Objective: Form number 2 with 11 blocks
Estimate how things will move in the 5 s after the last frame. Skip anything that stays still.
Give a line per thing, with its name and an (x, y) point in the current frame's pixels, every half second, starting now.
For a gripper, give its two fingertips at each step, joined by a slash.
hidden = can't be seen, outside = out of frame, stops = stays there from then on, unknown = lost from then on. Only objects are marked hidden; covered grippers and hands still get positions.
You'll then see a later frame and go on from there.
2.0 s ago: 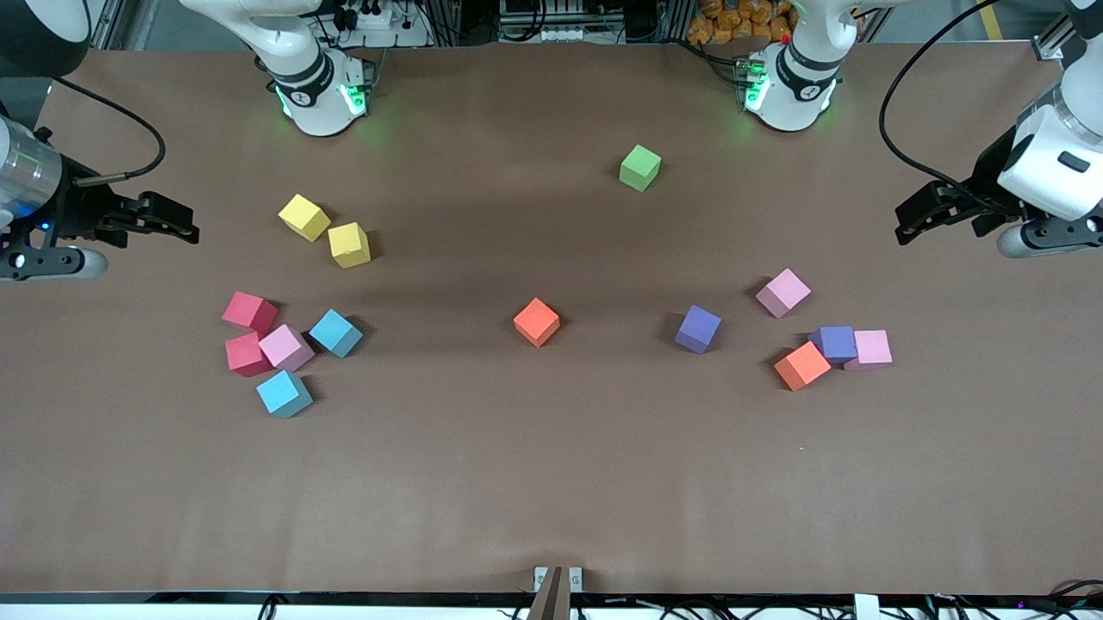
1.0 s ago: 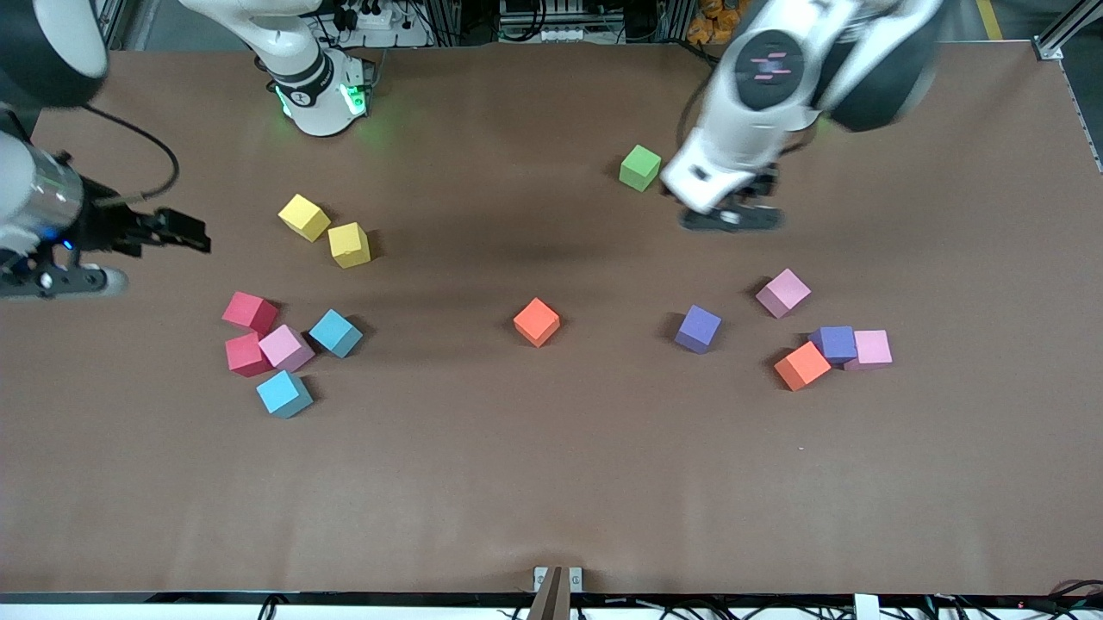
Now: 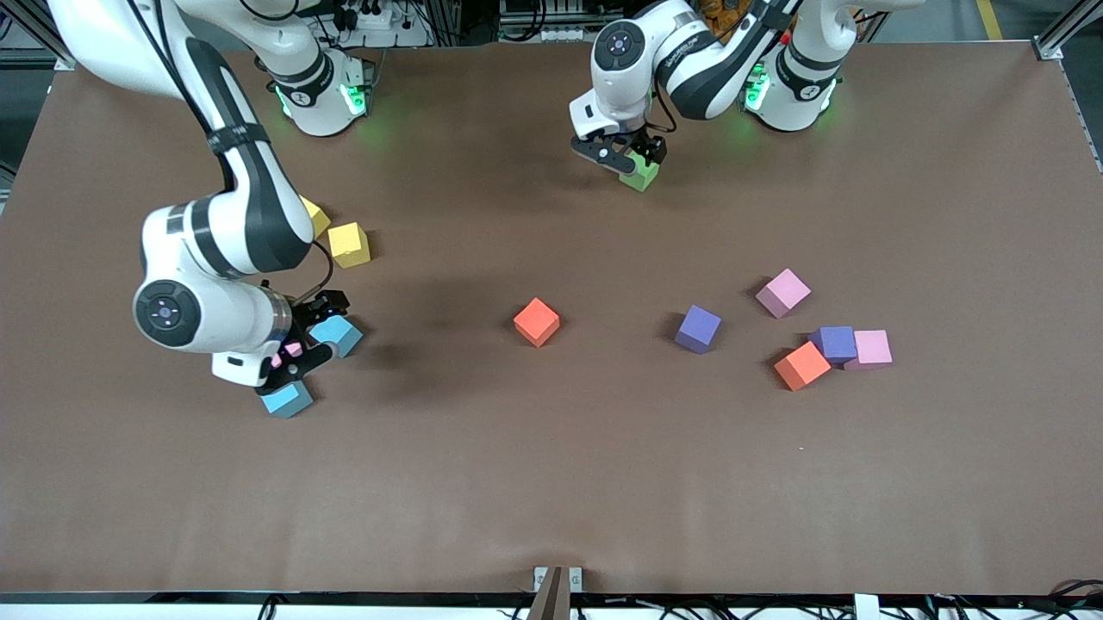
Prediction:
green block: (639, 167) (639, 167) (639, 167) (639, 167) (639, 167) (637, 167) (608, 166) (577, 163) (566, 162) stops
light blue block: (336, 332) (336, 332) (336, 333) (336, 334) (336, 335) (338, 337) (354, 334) (378, 316) (413, 282) hidden hidden
robot's left gripper: (608, 145)/(647, 162) (613, 144)/(649, 162) (616, 144)/(651, 163) (621, 150)/(655, 170) (622, 154)/(657, 173) (628, 162)/(652, 173) (597, 164)/(622, 165) (562, 156)/(587, 155) (553, 155)/(578, 154) (546, 164)/(572, 164) (546, 173)/(587, 171)
robot's right gripper: (298, 336)/(341, 310) (317, 352)/(349, 317) (311, 352)/(341, 316) (313, 349)/(342, 315) (315, 352)/(344, 319) (325, 348)/(343, 326) (337, 344)/(357, 323) (365, 317)/(390, 302) (387, 290)/(411, 274) (442, 249)/(462, 229) (446, 249)/(464, 227)

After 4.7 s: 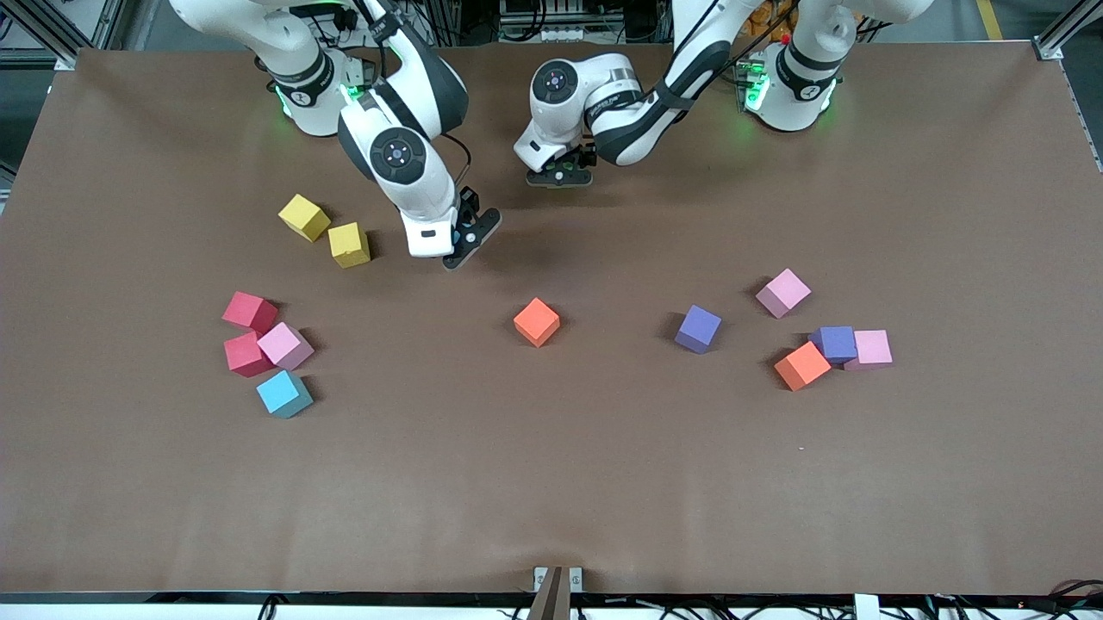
light blue block: hidden hidden hidden (498, 216) (517, 202) (534, 189) (538, 181) stops
robot's left gripper: (544, 167)/(578, 167) (555, 180)/(596, 176) (588, 219)/(633, 211) (671, 278)/(719, 269) (727, 319)/(770, 299) (732, 335)/(757, 297) (743, 340)/(764, 300) (747, 341)/(767, 301) (739, 342)/(756, 300) (733, 348)/(746, 304) (728, 350)/(738, 306)
robot's right gripper: (446, 247)/(465, 227) (448, 248)/(465, 226) (455, 243)/(471, 220) (486, 223)/(497, 199) (519, 208)/(524, 186) (529, 202)/(532, 180) (535, 190)/(540, 169) (537, 185)/(543, 164) (535, 189)/(544, 155) (536, 186)/(545, 152) (522, 186)/(535, 150)

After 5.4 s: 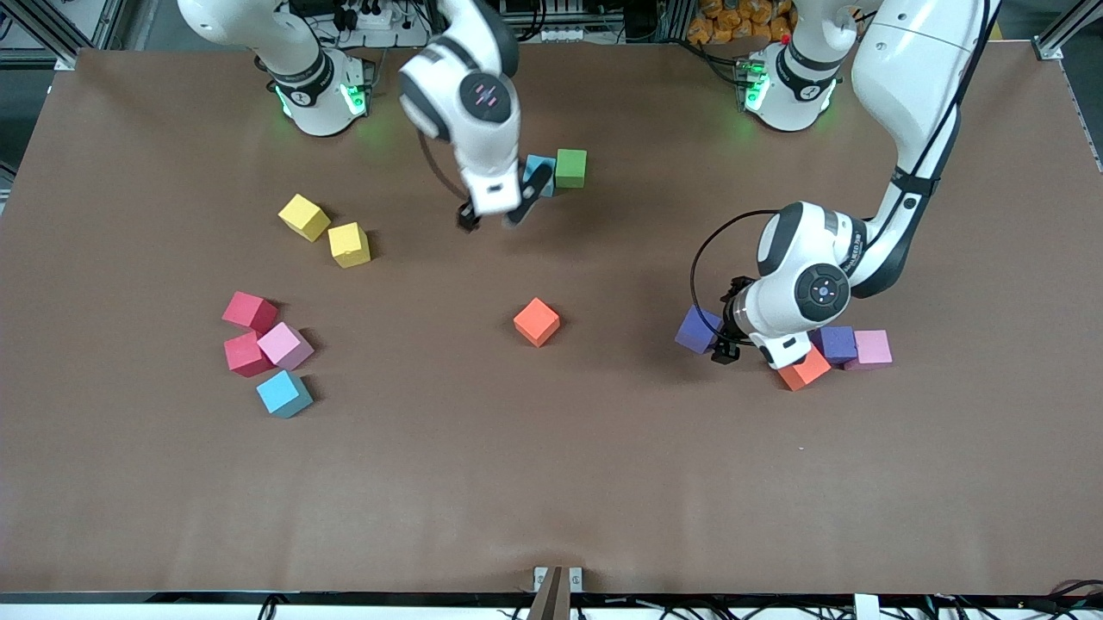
purple block: (698, 329) (698, 329) (698, 329) (698, 329) (695, 327) (693, 320) hidden hidden hidden (629, 205) (621, 188)
light blue block: (284, 394) (284, 394) (284, 394) (284, 394) (285, 395) (287, 397) (297, 398) (310, 398) (326, 383) (346, 363) (375, 336)
robot's left gripper: (713, 347)/(724, 303) (705, 347)/(716, 303) (696, 346)/(708, 302) (687, 341)/(701, 299) (685, 332)/(699, 308) (678, 325)/(695, 305) (659, 291)/(681, 275) (648, 239)/(671, 225) (637, 217)/(652, 197) (619, 213)/(622, 188) (615, 196)/(611, 172)
robot's right gripper: (474, 225)/(499, 189) (377, 294)/(418, 266) (291, 352)/(338, 330) (243, 393)/(289, 370) (257, 409)/(300, 385) (259, 410)/(300, 386) (271, 411)/(296, 396) (292, 410)/(317, 395) (306, 397)/(332, 384) (330, 367)/(357, 357) (362, 342)/(390, 333)

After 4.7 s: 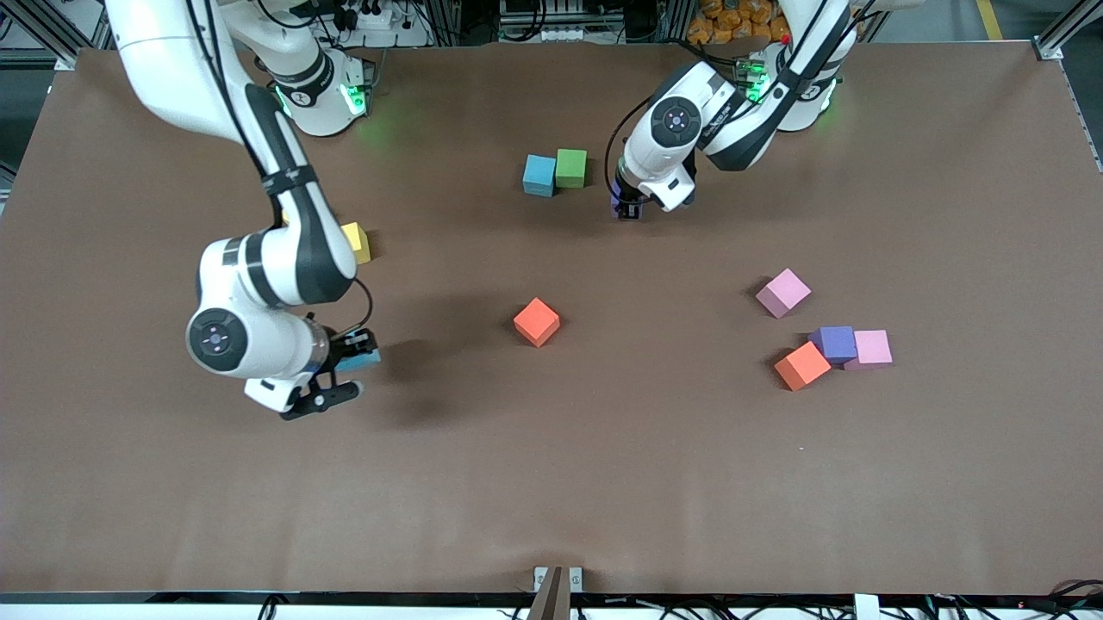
purple block: (627, 200) (618, 182) (606, 172) stops
light blue block: (357, 353) (383, 329) (404, 315) (417, 307) (430, 299) (442, 294) (469, 287) (491, 281) (503, 277) stops
robot's left gripper: (620, 209)/(619, 184) (612, 195)/(608, 171) (600, 180)/(598, 157) (599, 178)/(598, 155) (596, 177)/(595, 154) (595, 177)/(595, 154) (595, 177)/(595, 155) (598, 182)/(597, 160) (594, 183)/(593, 160) (592, 182)/(592, 151) (591, 183)/(592, 144)
robot's right gripper: (342, 357)/(369, 348) (365, 334)/(393, 325) (388, 320)/(416, 312) (397, 314)/(426, 308) (411, 302)/(440, 297) (422, 296)/(451, 293) (459, 284)/(488, 283) (480, 279)/(509, 279) (487, 274)/(516, 275) stops

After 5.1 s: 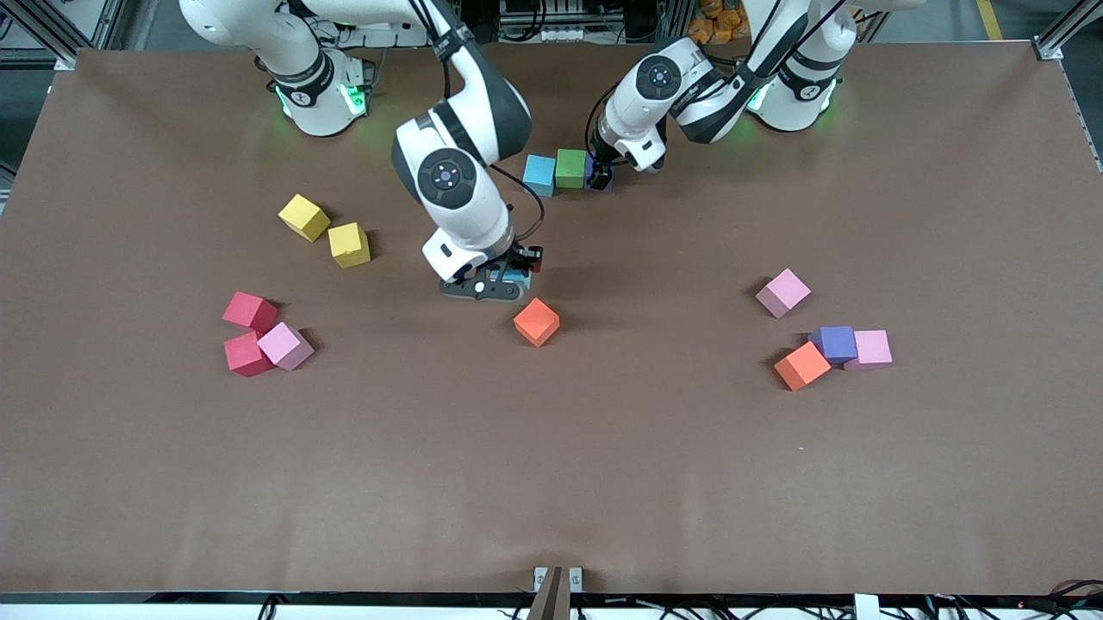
light blue block: (512, 274) (535, 262) (546, 253) (552, 247) (558, 243) (567, 238) (582, 226) (587, 217) (591, 209) (595, 201) (598, 201)
robot's left gripper: (590, 183)/(593, 144) (589, 184)/(592, 146) (587, 188)/(592, 150) (585, 193)/(590, 155) (596, 225)/(607, 185) (657, 272)/(678, 236) (736, 306)/(763, 274) (766, 312)/(797, 281) stops
robot's right gripper: (497, 270)/(526, 272) (525, 258)/(553, 262) (538, 251)/(565, 255) (542, 251)/(568, 255) (547, 248)/(573, 253) (553, 244)/(579, 249) (569, 224)/(594, 228) (579, 210)/(604, 214) (581, 203)/(606, 207) stops

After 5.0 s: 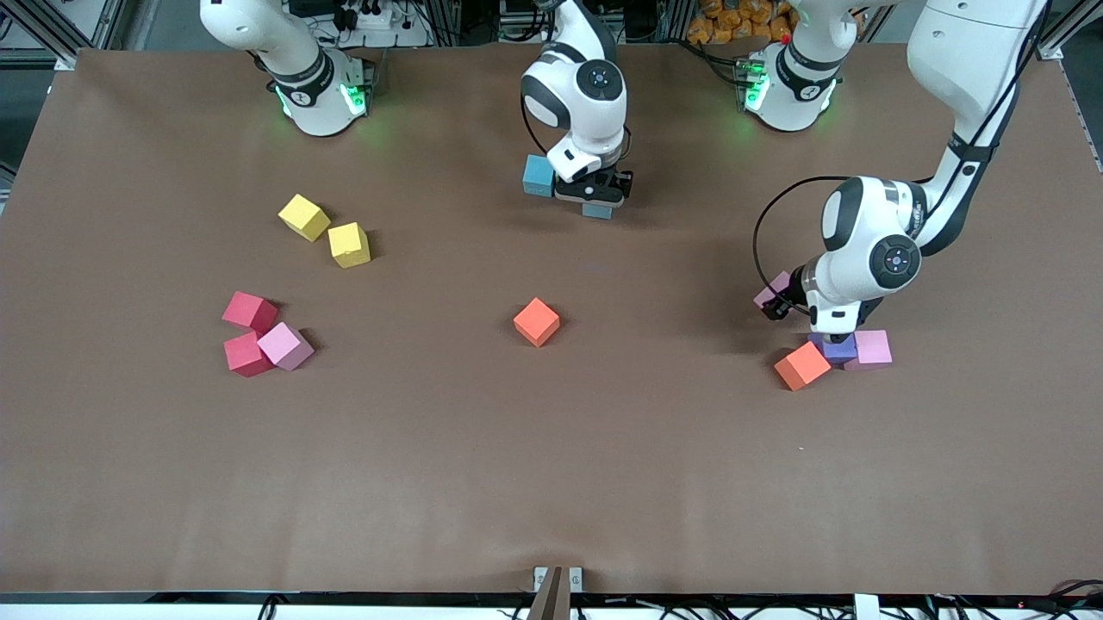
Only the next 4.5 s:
pink block: (779, 296) (770, 308) (768, 314) (757, 320) (756, 320) (742, 316) (679, 296) (641, 275) (592, 251) (579, 246)
robot's left gripper: (767, 307)/(791, 282) (761, 317)/(779, 299) (760, 322)/(778, 305) (746, 328)/(766, 311) (747, 329)/(767, 311) (734, 323)/(758, 309) (666, 292)/(695, 287) (620, 261)/(648, 263) (579, 234)/(605, 239) (566, 232)/(591, 236)
robot's right gripper: (578, 197)/(611, 202) (573, 198)/(614, 204) (572, 199)/(613, 204) (564, 204)/(606, 208) (566, 211)/(607, 217) (544, 251)/(587, 254) (505, 304)/(551, 303) (489, 328)/(530, 307) (427, 378)/(459, 343) (398, 393)/(427, 355)

